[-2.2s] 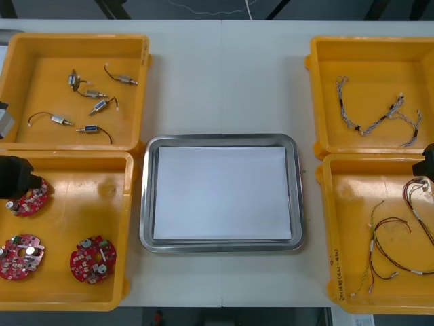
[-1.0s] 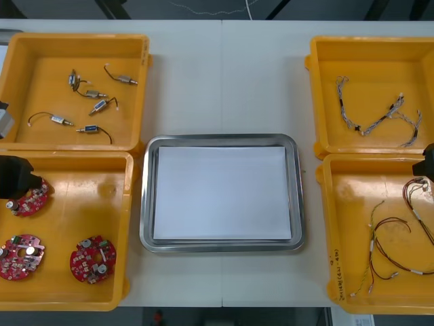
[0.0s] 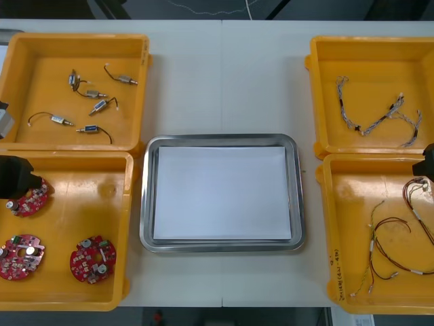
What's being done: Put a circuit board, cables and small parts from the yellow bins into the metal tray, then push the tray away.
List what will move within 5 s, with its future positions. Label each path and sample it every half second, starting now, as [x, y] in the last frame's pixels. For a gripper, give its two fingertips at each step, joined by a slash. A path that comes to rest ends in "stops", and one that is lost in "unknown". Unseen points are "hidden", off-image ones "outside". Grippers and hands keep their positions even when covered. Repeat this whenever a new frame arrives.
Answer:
robot's left gripper: [37, 185]/[12, 184] [37, 185]/[12, 184] [37, 185]/[12, 184] [37, 185]/[12, 184] [44, 187]/[19, 186] [40, 209]/[15, 208] [26, 243]/[0, 242] [38, 240]/[14, 239] [42, 242]/[19, 242] [47, 246]/[25, 245] [43, 252]/[30, 252]
robot's right gripper: [414, 172]/outside [414, 172]/outside [414, 172]/outside [414, 172]/outside [415, 173]/outside [428, 194]/outside outside [427, 209]/outside [421, 220]/outside [411, 221]/[431, 214] [411, 222]/[431, 216]

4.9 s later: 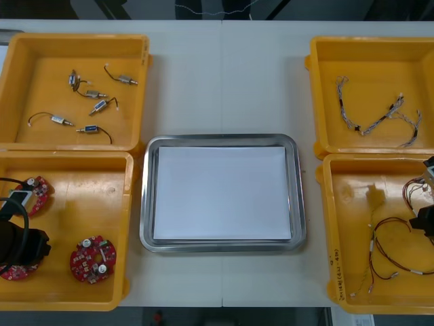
round red circuit board: [20, 257] [20, 256] [7, 252] [6, 225] [45, 209] [90, 202] [130, 198] [162, 200] [170, 208] [174, 210] [175, 210]
red, black and yellow cable: [420, 213] [420, 213] [420, 213] [422, 214] [431, 195] [432, 186] [430, 182] [427, 183] [420, 183] [418, 183] [412, 182]
robot's left gripper: [46, 251]/[26, 250] [40, 251]/[33, 251] [22, 253]/[14, 252] [20, 224]/[12, 222] [63, 209]/[56, 205] [111, 202]/[104, 200] [153, 192]/[145, 192] [180, 196]/[172, 196] [190, 203]/[183, 203] [193, 204]/[186, 204] [201, 203]/[179, 205]
robot's right gripper: [411, 223]/[431, 216] [409, 225]/[429, 219] [410, 225]/[426, 220] [417, 223]/[417, 223] outside outside outside [429, 192]/[430, 191] [420, 190]/[421, 189] stops

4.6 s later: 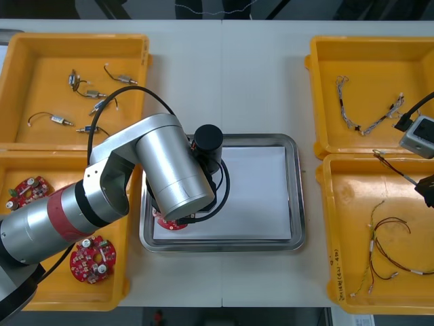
red, black and yellow cable: [418, 183] [411, 182] [404, 180] [381, 181] [334, 186] [287, 191] [265, 195] [259, 199] [253, 202] stops
robot's left gripper: [193, 204]/[186, 204] [201, 203]/[179, 205] [205, 198]/[182, 200] [180, 171]/[155, 176] [130, 127]/[105, 136] [79, 104]/[56, 118] [48, 94]/[29, 110] [41, 89]/[28, 107] [57, 105]/[44, 120] [69, 117]/[56, 132] [67, 120]/[58, 131]
robot's right gripper: [418, 189]/[418, 188] [418, 188]/[418, 188] [416, 186]/[417, 186] [372, 178]/[372, 178] [318, 174]/[318, 174] [277, 189]/[277, 189] [257, 194]/[257, 194] [250, 204]/[250, 203] [252, 216]/[252, 216] [252, 227]/[252, 207] [252, 226]/[251, 204]

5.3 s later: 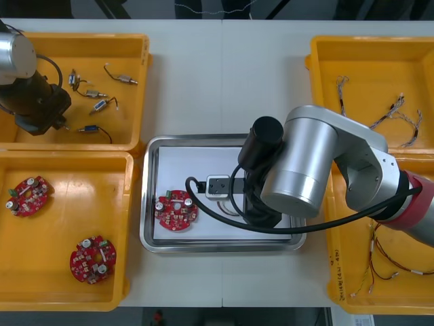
small silver solenoid with wire: [56, 119] [56, 112] [64, 100] [104, 97] [155, 121] [169, 150] [168, 161] stops
robot's left gripper: [64, 123]/[60, 127] [63, 116]/[58, 120] [65, 106]/[60, 110] [114, 99]/[108, 102] [161, 125]/[154, 127] [174, 153]/[168, 154] [174, 165]/[168, 166] [173, 163]/[167, 164] [181, 160]/[160, 165] [173, 155]/[151, 159] [149, 123]/[125, 130]
robot's right gripper: [251, 215]/[251, 193] [273, 189]/[276, 165] [292, 137]/[302, 113] [347, 97]/[366, 79] [391, 87]/[415, 76] [406, 84]/[432, 79] [410, 85]/outside [402, 93]/[426, 96] [396, 109]/[418, 113] [404, 111]/[426, 118] [401, 116]/[421, 125]

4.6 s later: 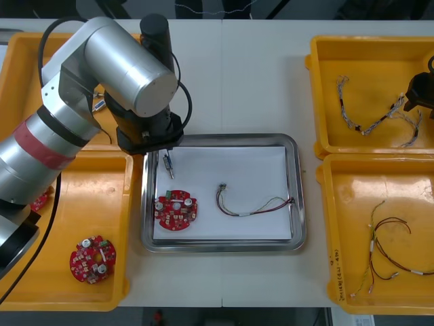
grey twisted wire harness: [408, 123] [408, 123] [408, 123] [408, 123] [408, 123] [408, 123] [408, 123] [408, 123] [408, 123] [407, 120] [416, 109]
robot's left gripper: [170, 149]/[148, 154] [138, 117]/[115, 125] [94, 96]/[69, 101] [79, 77]/[56, 83] [64, 57]/[42, 62] [69, 58]/[49, 64] [84, 71]/[65, 77] [85, 76]/[66, 80] [86, 77]/[67, 80] [87, 79]/[68, 83] [84, 83]/[71, 85]
robot's right gripper: [405, 111]/[427, 118] [401, 119]/[422, 127] [400, 127]/[421, 135] [401, 131]/[421, 141] [401, 132]/[421, 142] [402, 135]/[421, 145] [401, 136]/[420, 146] [396, 137]/[415, 147] [402, 141]/[406, 143] [405, 137]/[406, 137] [421, 112]/[422, 112]

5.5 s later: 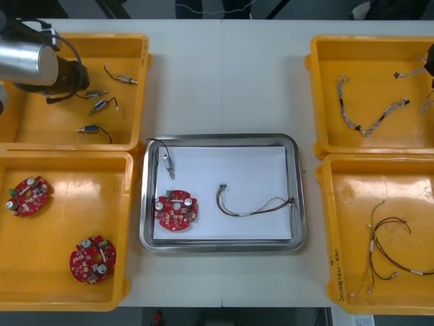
small solenoid with curled wire: hidden [62, 75] [54, 73] [59, 85] [71, 93] [80, 100] [82, 104] [83, 104] [84, 104] [86, 105] [89, 105]
grey twisted wire harness: [422, 83] [403, 60] [344, 65] [298, 92] [278, 126] [259, 156] [248, 166] [246, 171] stops
robot's left gripper: [81, 84]/[74, 85] [71, 78]/[65, 80] [64, 78]/[57, 78] [69, 90]/[61, 91] [81, 100]/[73, 101] [93, 104]/[85, 104] [95, 108]/[86, 109] [96, 108]/[88, 109] [96, 108]/[88, 109] [96, 108]/[88, 110] [106, 110]/[98, 112]
robot's right gripper: outside [411, 68]/[411, 68] [351, 69]/[351, 68] [304, 93]/[304, 93] [272, 119]/[273, 119] [260, 149]/[260, 149] [251, 162]/[251, 162] [253, 166]/[253, 165] [252, 179]/[254, 158] [258, 179]/[259, 158] [289, 160]/[296, 137]

